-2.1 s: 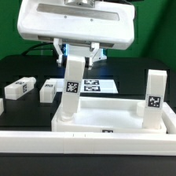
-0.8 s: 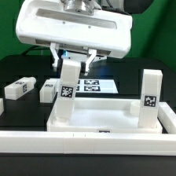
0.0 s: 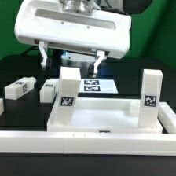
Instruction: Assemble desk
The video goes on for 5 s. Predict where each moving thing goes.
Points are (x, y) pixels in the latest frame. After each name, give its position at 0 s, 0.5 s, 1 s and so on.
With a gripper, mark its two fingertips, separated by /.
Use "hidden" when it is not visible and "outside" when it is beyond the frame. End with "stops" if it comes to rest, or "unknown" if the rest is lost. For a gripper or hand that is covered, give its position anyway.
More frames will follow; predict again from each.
white desk top: (105, 116) (105, 116) (105, 116) (105, 116) (105, 116) (105, 116) (105, 116) (105, 116) (105, 116) (106, 116) (108, 116)
white desk leg: (150, 99) (150, 99) (150, 99) (150, 99) (150, 99) (150, 99) (150, 99) (150, 99) (151, 99) (151, 98) (154, 98)
gripper: (50, 69)/(87, 75) (48, 56)/(86, 61) (54, 61)/(91, 63) (58, 69)/(96, 66) (56, 70)/(94, 67) (51, 70)/(89, 69) (50, 75)/(90, 75) (49, 78)/(89, 78) (52, 81)/(86, 80) (57, 81)/(74, 80) (56, 78)/(74, 78)

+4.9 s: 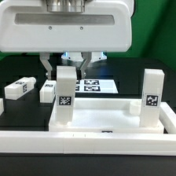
white desk leg: (65, 95) (68, 95) (66, 95) (65, 96) (68, 96) (75, 96) (78, 96) stops
white desk top: (106, 116) (117, 116) (118, 117) (118, 118) stops
white desk leg: (152, 98) (163, 99) (164, 100) (165, 101) stops
gripper: (56, 80)/(74, 79) (58, 78)/(75, 79) (56, 78)/(69, 79) (59, 76)/(64, 79) (66, 75)/(67, 78) (81, 76)/(78, 80) (77, 75)/(78, 83) (70, 76)/(86, 84) (64, 78)/(95, 84) (62, 79)/(99, 82) (70, 80)/(88, 81)

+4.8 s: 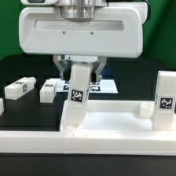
white desk leg: (78, 95) (76, 95) (73, 95) (74, 95) (75, 95) (75, 95) (75, 95) (75, 95) (73, 95) stops
gripper: (68, 80)/(93, 81) (69, 80)/(86, 81) (70, 80)/(81, 83) (76, 80)/(82, 84) (75, 79)/(83, 85) (67, 80)/(91, 85) (61, 81)/(95, 83) (53, 82)/(91, 81) (59, 82)/(85, 81) (64, 81)/(81, 81) (65, 80)/(80, 82)

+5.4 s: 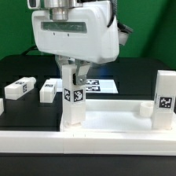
gripper: (68, 81)/(78, 84) (67, 80)/(81, 85) (59, 82)/(91, 86) (57, 85)/(95, 85) (58, 86)/(95, 84) (68, 85)/(84, 84) (66, 85)/(82, 85) (67, 85)/(81, 87) (69, 84)/(77, 88) (62, 84)/(87, 90) (58, 86)/(93, 88)

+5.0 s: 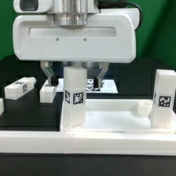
gripper: (58, 86)/(93, 88) (54, 85)/(91, 84) (60, 86)/(84, 84) (63, 86)/(79, 85) (63, 85)/(78, 86) (68, 84)/(78, 87) (68, 83)/(80, 90) (61, 84)/(92, 88) (59, 85)/(96, 86) (54, 86)/(91, 84) (64, 86)/(81, 85)

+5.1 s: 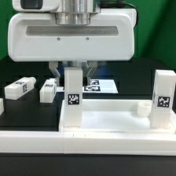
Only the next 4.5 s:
gripper: (64, 86)/(81, 85) (65, 85)/(80, 87) (68, 85)/(78, 88) (71, 85)/(76, 89) (65, 83)/(82, 92) (58, 86)/(91, 90) (56, 88)/(93, 88) (60, 89)/(85, 87) (64, 88)/(81, 88) (65, 87)/(80, 89)

